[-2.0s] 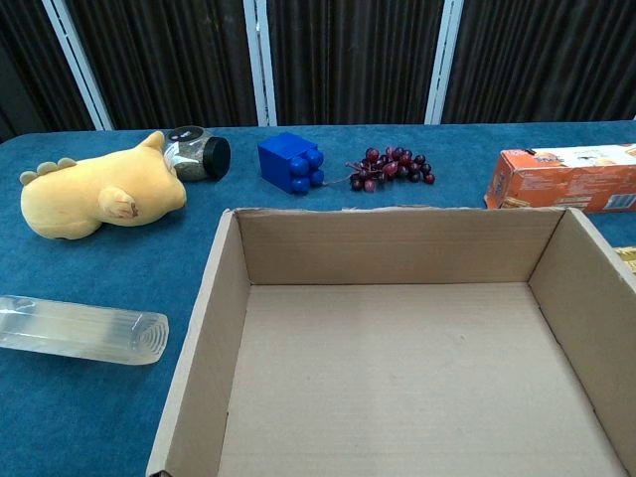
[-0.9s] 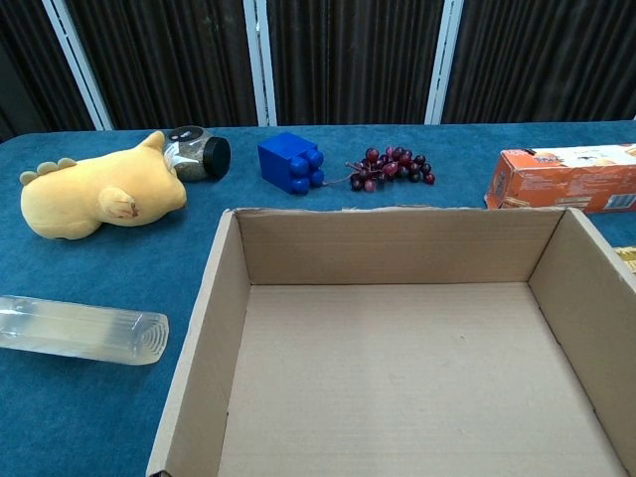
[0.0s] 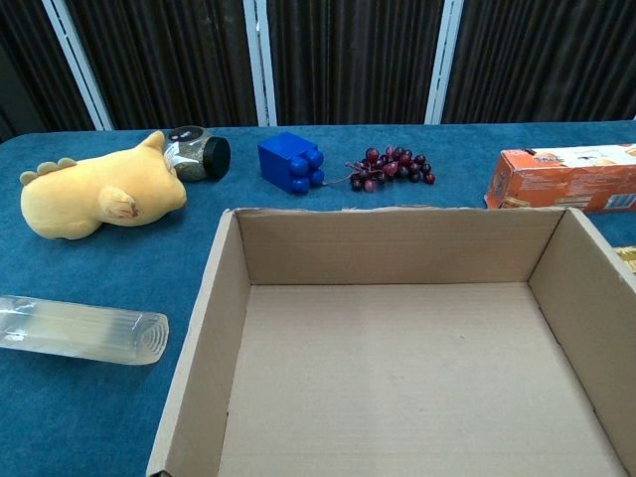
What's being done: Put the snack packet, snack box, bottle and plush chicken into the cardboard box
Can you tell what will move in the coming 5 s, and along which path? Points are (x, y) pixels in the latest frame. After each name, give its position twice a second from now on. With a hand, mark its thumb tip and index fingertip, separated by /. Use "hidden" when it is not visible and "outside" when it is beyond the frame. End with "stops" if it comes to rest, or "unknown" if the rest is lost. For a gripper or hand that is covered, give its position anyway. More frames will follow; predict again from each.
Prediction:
gold snack packet: (630, 262) (630, 262) (626, 241) (596, 99) (552, 204) (457, 326) stops
orange and white snack box: (570, 179) (570, 179) (570, 179) (570, 179) (570, 179) (570, 179) (570, 179) (570, 179) (570, 179) (570, 178) (561, 138)
right robot hand: outside outside outside (619, 137)/(621, 66) (573, 238)/(567, 165) (545, 291)/(488, 175) (569, 182)/(540, 91) (603, 121)/(595, 55) (618, 168)/(612, 115) (609, 192)/(607, 148) (588, 153)/(600, 108)

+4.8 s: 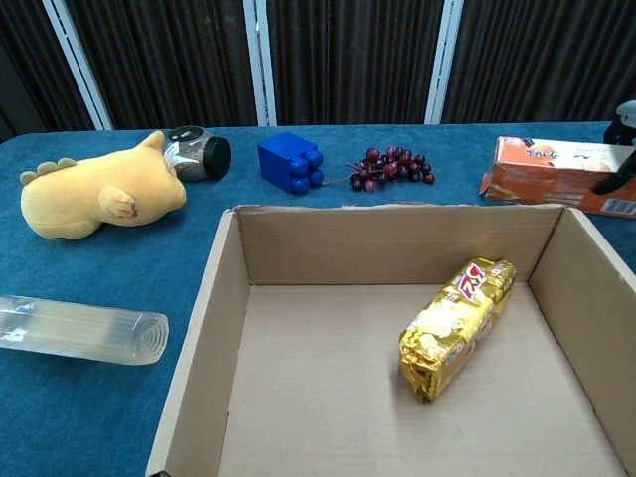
orange and white snack box: (567, 176) (552, 81) (565, 165) (572, 241) (551, 275) (528, 265) (522, 266) (521, 266) (520, 266) stops
clear plastic bottle: (68, 328) (68, 328) (68, 328) (68, 328) (68, 328) (68, 328) (68, 328) (68, 328) (68, 328) (87, 241) (210, 132)
left robot hand: outside outside outside outside outside outside outside outside (64, 376)/(119, 308) (108, 268)/(128, 218) (229, 166)/(248, 103)
right robot hand: (595, 190)/(605, 148) (577, 98)/(593, 48) outside outside (634, 268)/(591, 150) outside outside outside outside outside outside

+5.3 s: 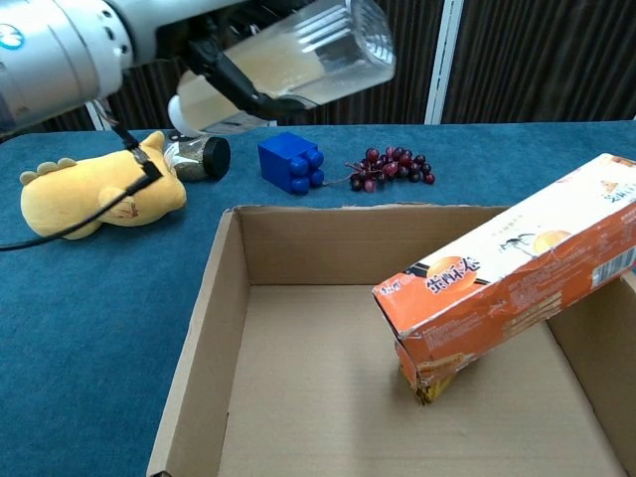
gold snack packet: (457, 329) (457, 329) (460, 335) (472, 327) stops
orange and white snack box: (516, 268) (515, 268) (494, 324) (474, 423) stops
clear plastic bottle: (284, 68) (380, 201) (431, 266) (432, 270) stops
yellow plush chicken: (103, 190) hidden (103, 190) (103, 190) (105, 191) (113, 193) (114, 169) (209, 136) (370, 144) (328, 254) (343, 311)
left robot hand: (301, 105)/(320, 35) (384, 222)/(409, 121) (266, 180)/(307, 52) (43, 151)/(63, 46) (35, 194)/(48, 107) (86, 214)/(100, 143) (93, 188)/(105, 135) (160, 166)/(186, 89) (275, 192)/(320, 76) (228, 248)/(308, 97) (0, 161)/(38, 68)

